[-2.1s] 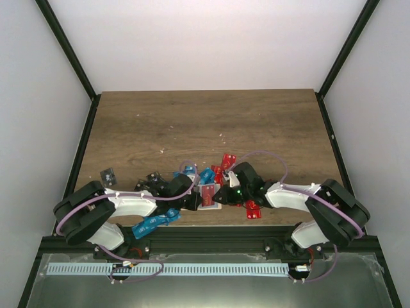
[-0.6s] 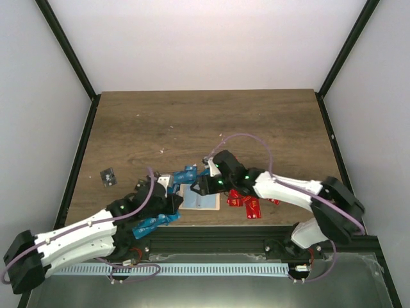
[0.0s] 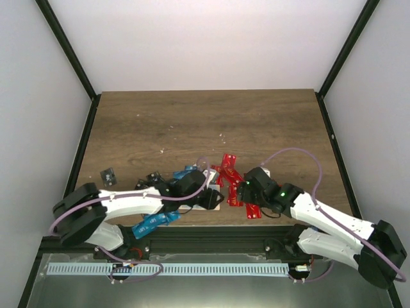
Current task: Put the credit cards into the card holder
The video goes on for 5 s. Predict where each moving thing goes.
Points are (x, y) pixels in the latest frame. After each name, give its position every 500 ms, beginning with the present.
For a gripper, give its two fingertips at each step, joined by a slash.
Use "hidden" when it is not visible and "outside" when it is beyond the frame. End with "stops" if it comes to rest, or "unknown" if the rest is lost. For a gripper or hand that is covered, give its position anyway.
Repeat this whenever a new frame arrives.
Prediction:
red credit card: (253, 209) (253, 209) (253, 209) (253, 209) (253, 209) (253, 209) hidden (253, 209) (253, 209) (251, 214) (246, 221)
red credit card: (235, 196) (235, 196) (235, 196) (235, 198) (231, 202) (228, 205) stops
robot's left gripper: (215, 194)/(223, 198) (220, 186)/(231, 191) (211, 189)/(221, 194) (211, 192)/(221, 197) (216, 195)/(224, 200) (218, 197)/(227, 202) (222, 198)/(229, 203) (219, 193)/(227, 197) stops
robot's right gripper: (237, 190)/(255, 195) (242, 186)/(265, 195) (243, 189)/(262, 197) (247, 189)/(258, 193) (237, 193)/(247, 193) (230, 206)/(240, 206) (237, 224)/(252, 225) (255, 200)/(266, 204) (253, 194)/(263, 198) (247, 204)/(257, 207) (241, 212)/(252, 216)

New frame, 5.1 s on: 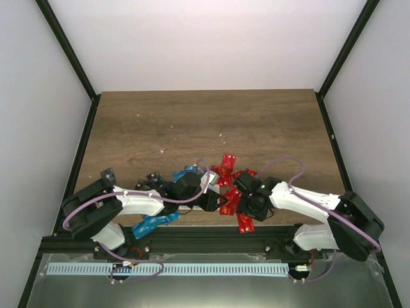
red credit card: (245, 222) (246, 223) (245, 224) (244, 224) (243, 224) (242, 224) (242, 224) hidden hidden (220, 194) (218, 191)
robot's left gripper: (220, 196)/(227, 200) (220, 196)/(227, 200) (220, 195)/(227, 199) (220, 196)/(227, 199) (220, 197)/(227, 201) (219, 192)/(226, 197) (217, 194)/(224, 199) (217, 196)/(224, 200) (212, 189)/(219, 194) (206, 186)/(213, 192) (211, 188)/(216, 193)
robot's right gripper: (240, 212)/(253, 217) (239, 225)/(264, 231) (235, 229)/(259, 231) (231, 230)/(253, 229) (235, 228)/(250, 227) (231, 219)/(249, 218) (235, 229)/(255, 229) (237, 227)/(251, 227) (220, 204)/(234, 202) (211, 201)/(223, 196) (209, 202)/(220, 197)

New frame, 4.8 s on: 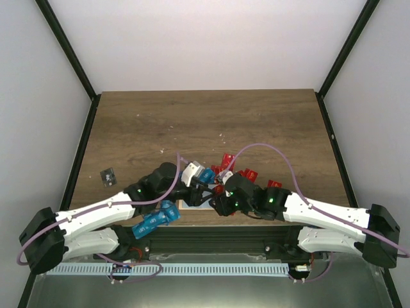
red credit card: (219, 194) (216, 186) (213, 184) (212, 188) (212, 190) (211, 194) (206, 197) (204, 199) (200, 198) (197, 197) (197, 197)
robot's left gripper: (208, 187)/(215, 193) (216, 188)/(216, 188) (204, 176)/(204, 177) (208, 184)/(208, 184) (209, 184)/(209, 185) (192, 175)/(201, 178) (174, 187)/(182, 187) (175, 189)/(183, 190) (176, 192)/(182, 192) (178, 194)/(181, 194) (179, 195)/(181, 195)
robot's right gripper: (210, 202)/(220, 196) (207, 200)/(223, 193) (213, 193)/(228, 184) (215, 192)/(221, 185) (215, 193)/(215, 193) (213, 192)/(213, 192) (208, 200)/(208, 200) (206, 200)/(206, 200) (202, 199)/(202, 199) stops

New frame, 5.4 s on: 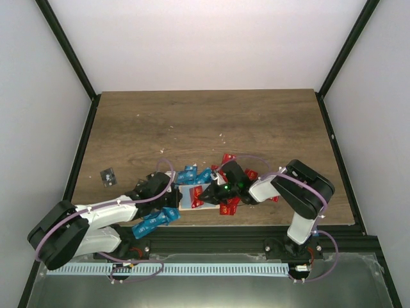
red credit card: (197, 196) (192, 196) (188, 196) (189, 196) (189, 197) (189, 198) (189, 198) (189, 198) (189, 198) (189, 198) hidden
blue credit card: (143, 228) (143, 228) (143, 228) (143, 228) (143, 228) (143, 228) (143, 228) (143, 228) (142, 228) (138, 225) (151, 198)
blue credit card: (156, 220) (156, 220) (156, 220) (156, 220) (156, 220) (156, 220) (155, 220) (154, 219) (154, 219) (151, 215) (164, 187)
robot's left gripper: (181, 196)/(182, 196) (181, 196)/(182, 196) (181, 196)/(182, 196) (182, 196)/(183, 196) (180, 196)/(181, 196) (165, 196)/(171, 195) (157, 177)/(165, 175) (151, 179)/(160, 178) (150, 180)/(159, 178) (150, 180)/(158, 178) (145, 173)/(154, 171)
robot's right gripper: (199, 198)/(199, 198) (195, 198)/(195, 198) (190, 198)/(190, 199) (187, 197)/(193, 200) (189, 197)/(202, 200) (177, 211)/(190, 209) (156, 227)/(169, 229) (148, 228)/(159, 233) (144, 226)/(153, 231) (143, 224)/(143, 224) (155, 196)/(156, 196)

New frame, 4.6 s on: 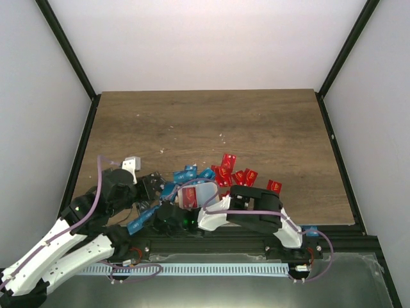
blue credit card: (138, 225) (155, 194) (184, 164) (208, 161) (219, 159) (221, 160) (216, 157) (215, 156) (221, 159) (224, 159) (221, 174)
blue credit card: (151, 214) (168, 183) (198, 155) (224, 152) (236, 151) (238, 151) (237, 169) (236, 182) stops
robot's left gripper: (150, 180)/(158, 178) (144, 172)/(154, 170) (158, 164)/(169, 163) (186, 162)/(196, 163) (209, 161)/(213, 163) (214, 162)/(214, 162) (210, 159)/(210, 159) (210, 163)/(210, 163) (215, 165)/(215, 165) (216, 166)/(217, 166) (194, 175)/(200, 178)
robot's right gripper: (144, 223)/(144, 223) (157, 192)/(157, 192) (192, 162)/(192, 162) (223, 162)/(223, 162) (227, 162)/(227, 162) (229, 163)/(229, 163) (231, 169)/(242, 173) (229, 174)/(235, 176) (225, 165)/(227, 166) (224, 162)/(224, 162) (222, 177)/(222, 177)

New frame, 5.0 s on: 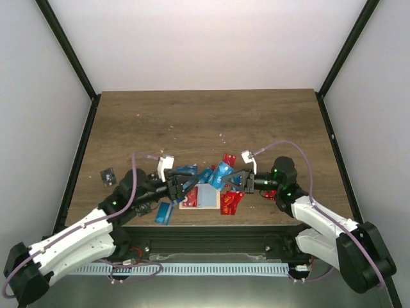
blue credit card: (221, 175) (213, 193) (210, 197) (207, 194) (197, 192) (194, 194) (196, 194) (198, 194) stops
robot's left gripper: (192, 176)/(198, 180) (195, 189)/(198, 194) (201, 196)/(202, 200) (203, 197)/(203, 197) (191, 192)/(191, 192) (191, 194)/(191, 194) (193, 194)/(193, 194) (194, 193)/(194, 193) (195, 194)/(196, 194) stops
robot's right gripper: (222, 179)/(222, 179) (215, 196)/(215, 196) (212, 200)/(212, 200) (211, 201)/(210, 198) (208, 190)/(213, 187) (211, 194)/(216, 194) (215, 195)/(218, 195) (215, 195)/(218, 195) (218, 196)/(220, 196) (219, 199)/(220, 199) (217, 201)/(218, 201)

